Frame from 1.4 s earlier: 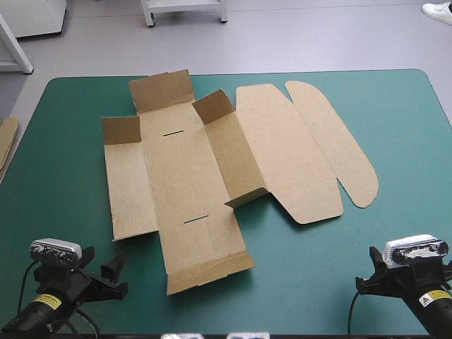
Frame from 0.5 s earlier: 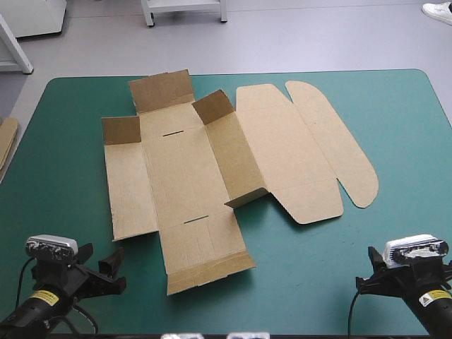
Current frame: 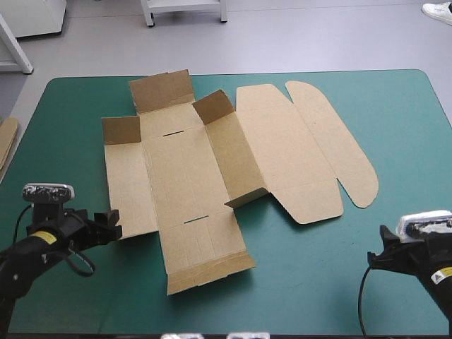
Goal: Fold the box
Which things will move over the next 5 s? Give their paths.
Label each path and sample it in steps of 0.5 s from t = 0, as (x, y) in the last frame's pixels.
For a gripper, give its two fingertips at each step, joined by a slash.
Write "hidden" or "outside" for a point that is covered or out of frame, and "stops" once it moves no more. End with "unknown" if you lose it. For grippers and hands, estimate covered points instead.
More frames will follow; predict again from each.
brown cardboard box: (230, 172) (230, 172) (230, 172) (230, 172) (231, 173) (232, 173) (247, 192) (232, 223) (213, 201) (239, 196) (261, 206)
left gripper: (85, 210)/(117, 210) (96, 209)/(119, 213) (106, 208)/(122, 216) (116, 206)/(125, 216) (122, 199)/(129, 207) (128, 193)/(133, 198) (140, 188)/(142, 192) (142, 158)/(144, 161) (179, 104)/(180, 107) (214, 97)/(216, 100) (240, 110)/(240, 113)
right gripper: (382, 226)/(420, 226) (378, 210)/(413, 209) (374, 194)/(407, 192) (371, 182)/(403, 179) (371, 182)/(403, 179) (371, 182)/(403, 179) (371, 182)/(403, 179) (371, 182)/(403, 179) (371, 179)/(403, 178) (387, 163)/(414, 163) (397, 144)/(407, 144)

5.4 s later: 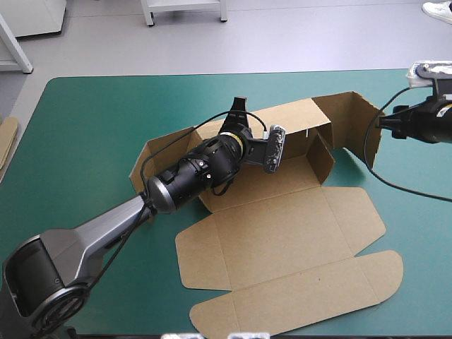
brown cardboard box: (277, 215) (277, 215) (278, 215) (282, 215) (286, 217) (282, 219) stops
left gripper: (254, 124)/(255, 126) (253, 123)/(254, 126) (253, 122)/(254, 125) (257, 124)/(258, 127) (263, 126)/(264, 129) stops
right gripper: (395, 107)/(400, 107) (380, 80)/(385, 80) (365, 56)/(369, 58) (352, 57)/(355, 60) (346, 80)/(349, 82) (344, 108)/(347, 111) (341, 128)/(344, 130) (338, 147)/(340, 150) (331, 150)/(333, 153) (321, 145)/(324, 148) (324, 138)/(333, 142)

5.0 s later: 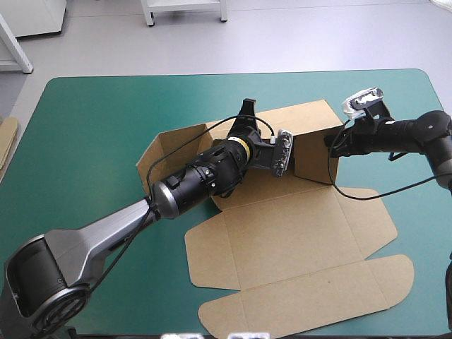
brown cardboard box: (280, 220) (280, 219) (285, 225) (288, 230) (287, 229) (293, 224) (296, 223) (288, 228) (284, 222) (281, 219) (281, 219)
left gripper: (263, 126)/(264, 129) (263, 124)/(264, 129) (278, 134)/(279, 154) (269, 130)/(272, 161) (163, 94)/(170, 114) (75, 111)/(77, 114) (72, 118)/(75, 121) (73, 121)/(76, 124) stops
right gripper: (324, 138)/(333, 142) (328, 134)/(336, 138) (325, 135)/(333, 138) (324, 135)/(330, 138) (326, 133)/(333, 136) (340, 127)/(346, 129) (339, 124)/(346, 126) (323, 128)/(330, 129) (318, 127)/(326, 127) (315, 129)/(324, 129) (313, 137)/(323, 136)

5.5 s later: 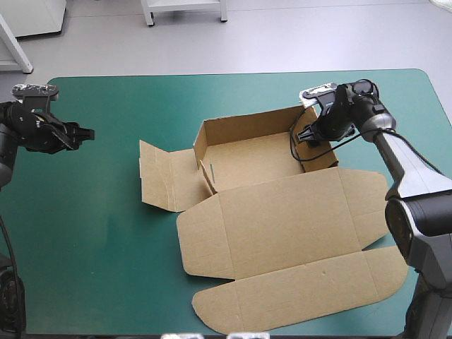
brown cardboard box: (281, 219) (282, 216) (281, 185) (280, 163) (280, 168) (291, 175) (291, 178) (291, 182) (276, 191) (256, 200) (246, 206)
left gripper: (76, 123)/(78, 126) (78, 124)/(80, 127) (106, 141)/(108, 144) (130, 148)/(132, 152) (154, 128)/(155, 132) (196, 122)/(197, 126) (210, 119)/(211, 123) (225, 116)/(226, 120) (211, 123)/(209, 130) (197, 137)/(189, 140) (190, 141)/(183, 142)
right gripper: (311, 144)/(322, 143) (315, 145)/(322, 144) (337, 113)/(344, 113) (353, 88)/(360, 90) (348, 92)/(355, 93) (346, 97)/(354, 98) (342, 100)/(349, 101) (338, 104)/(345, 105) (321, 114)/(328, 114) (302, 125)/(310, 125) (297, 135)/(304, 135)

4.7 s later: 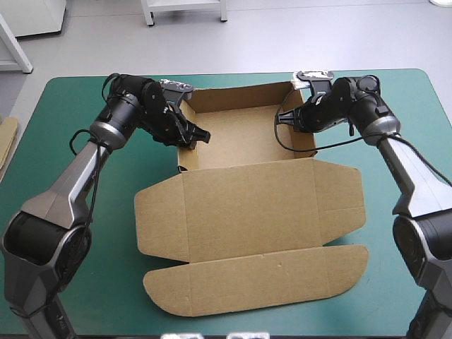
brown cardboard box: (251, 202) (244, 208) (250, 215) (248, 218) (248, 218) (248, 218) (248, 218) (248, 218) (248, 218) (248, 218) (253, 220)
left gripper: (196, 142)/(186, 142) (187, 141)/(181, 141) (193, 151)/(188, 151) (194, 155)/(188, 155) (196, 155)/(186, 155) (191, 133)/(191, 143) (161, 138)/(175, 153) (89, 191)/(125, 203) (59, 227)/(100, 239) (53, 229)/(94, 240) (53, 229)/(94, 240)
right gripper: (298, 128)/(305, 128) (296, 139)/(303, 139) (299, 146)/(306, 146) (297, 150)/(304, 150) (295, 150)/(306, 150) (307, 129)/(327, 132) (315, 123)/(340, 127) (316, 144)/(340, 146) (304, 135)/(328, 139) (291, 139)/(312, 137) (295, 151)/(307, 149)

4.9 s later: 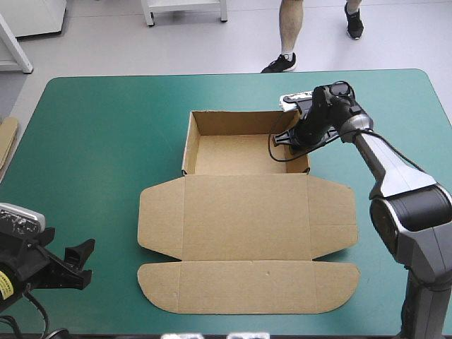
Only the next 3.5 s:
brown cardboard box: (248, 218) (286, 224) (333, 208) (377, 202) (393, 206) stops
left gripper: (53, 229)/(94, 240) (53, 229)/(93, 240) (55, 229)/(92, 240) (55, 229)/(92, 240) (55, 228)/(91, 240) (49, 227)/(86, 239) (27, 232)/(66, 238) (5, 236)/(45, 238)
right gripper: (293, 152)/(307, 150) (314, 146)/(321, 144) (372, 132)/(379, 131) (435, 138)/(441, 139) (449, 157)/(451, 159) (433, 162)/(445, 164) (381, 185)/(405, 178) (329, 208)/(365, 191)

